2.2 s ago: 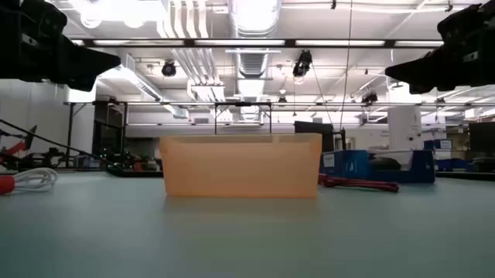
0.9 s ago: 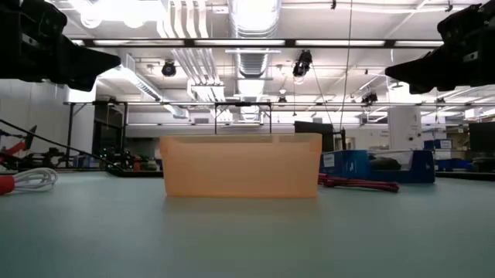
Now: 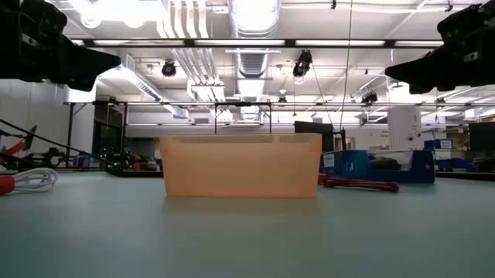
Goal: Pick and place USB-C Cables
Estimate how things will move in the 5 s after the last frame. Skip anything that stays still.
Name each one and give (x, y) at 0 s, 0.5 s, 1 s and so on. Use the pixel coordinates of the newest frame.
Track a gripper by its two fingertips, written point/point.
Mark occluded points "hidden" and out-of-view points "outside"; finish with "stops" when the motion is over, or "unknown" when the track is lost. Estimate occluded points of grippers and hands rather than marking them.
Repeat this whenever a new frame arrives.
robot's left gripper: (120, 68)/(120, 68) (117, 22)/(117, 22) (117, 17)/(117, 17) (137, 49)/(137, 49) (169, 59)/(169, 59) (101, 102)/(101, 102) (17, 141)/(17, 141) (10, 149)/(20, 149) (1, 169)/(15, 175) (1, 180)/(12, 187) (7, 187)/(11, 189)
robot's right gripper: (385, 93)/(385, 93) (382, 89)/(382, 89) (382, 85)/(382, 85) (382, 57)/(382, 57) (385, 43)/(385, 43) (384, 45)/(384, 45) (383, 51)/(383, 51) stops

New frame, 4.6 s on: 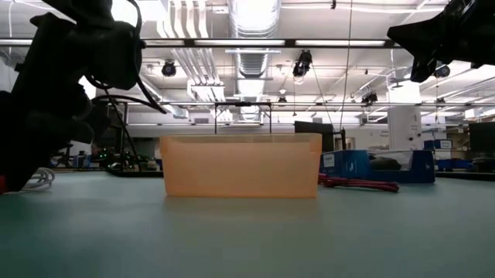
white coiled cable with red tie: (12, 182) (12, 182) (11, 181) (22, 107) (80, 62) (152, 33) (220, 43) (259, 69) (259, 110) (248, 136) (244, 142)
robot's left gripper: (0, 182)/(10, 188) (8, 187)/(10, 188) (8, 184)/(8, 184) (38, 108)/(38, 108) (92, 54)/(92, 54) (179, 37)/(179, 36) (244, 37)/(244, 37) (278, 69)/(278, 68) (267, 112)/(267, 112) (257, 133)/(257, 133) (254, 141)/(254, 141)
robot's right gripper: (383, 52)/(383, 52) (383, 51)/(383, 51) (383, 52)/(383, 52) (383, 52)/(383, 52) (383, 52)/(383, 52) (383, 52)/(383, 52) (383, 55)/(383, 55) (383, 56)/(383, 56) (382, 62)/(382, 62) stops

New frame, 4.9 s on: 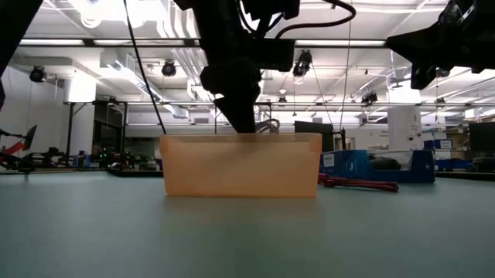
robot's left gripper: (251, 142)/(251, 142) (263, 141)/(263, 141) (256, 157)/(256, 157) (253, 163)/(253, 164) (251, 165)/(252, 165) (254, 164)/(255, 165) (254, 163)/(255, 165) (255, 163)/(255, 165) (253, 161)/(254, 164) (257, 95)/(259, 93) (222, 77)/(225, 75)
robot's right gripper: (382, 62)/(382, 62) (382, 68)/(382, 68) (382, 69)/(382, 69) (382, 70)/(382, 70) (382, 70)/(382, 70) (382, 70)/(382, 70) (382, 70)/(382, 70) (382, 70)/(382, 70) (382, 70)/(382, 70) (382, 73)/(382, 73) (382, 74)/(382, 74)

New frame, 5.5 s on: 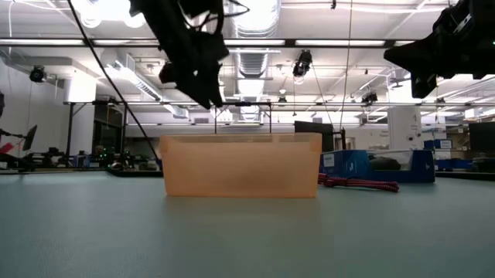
black braided cable bundle: hidden hidden hidden hidden hidden hidden hidden hidden (244, 80) (261, 40) (261, 15)
robot's left gripper: (209, 108)/(219, 106) (199, 129)/(211, 129) (194, 146)/(207, 146) (194, 165)/(206, 165) (195, 171)/(208, 171) (193, 179)/(206, 181) (198, 179)/(204, 180) (206, 170)/(207, 170) (242, 94)/(243, 93) (265, 36)/(266, 35) (269, 4)/(270, 3)
robot's right gripper: (381, 75)/(381, 75) (381, 75)/(381, 75) (381, 75)/(381, 75) (381, 75)/(381, 75) (382, 77)/(382, 77) (382, 78)/(382, 78) (382, 78)/(382, 78) (382, 78)/(382, 78) (381, 80)/(381, 80) (384, 75)/(384, 75) (383, 31)/(383, 31)

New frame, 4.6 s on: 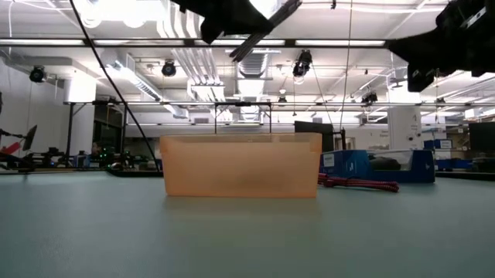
black braided cable bundle: (265, 29) (260, 11) (257, 8) (244, 9) (234, 11) (231, 12) (228, 9) (229, 9) (229, 8) (235, 13) (243, 23)
robot's left gripper: (269, 28)/(269, 27) outside outside outside outside outside outside outside outside outside (214, 8)/outside
robot's right gripper: (385, 66)/(385, 66) (380, 24)/(380, 24) (349, 8)/(349, 8) outside outside outside outside outside outside outside outside

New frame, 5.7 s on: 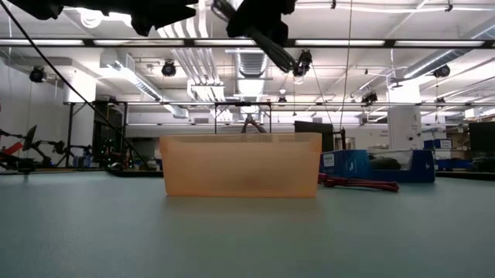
black braided cable bundle: (254, 36) (249, 88) (245, 115) (243, 136) (241, 175) (241, 187) stops
robot's right gripper: (229, 39)/(229, 39) (219, 98)/(219, 98) (220, 138)/(221, 138) (218, 150)/(218, 150) (211, 157)/(213, 159) (209, 137)/(212, 140) (227, 80)/(229, 85) (258, 54)/(259, 61) (304, 93)/(305, 97) (333, 147)/(334, 148) (339, 184)/(341, 183)

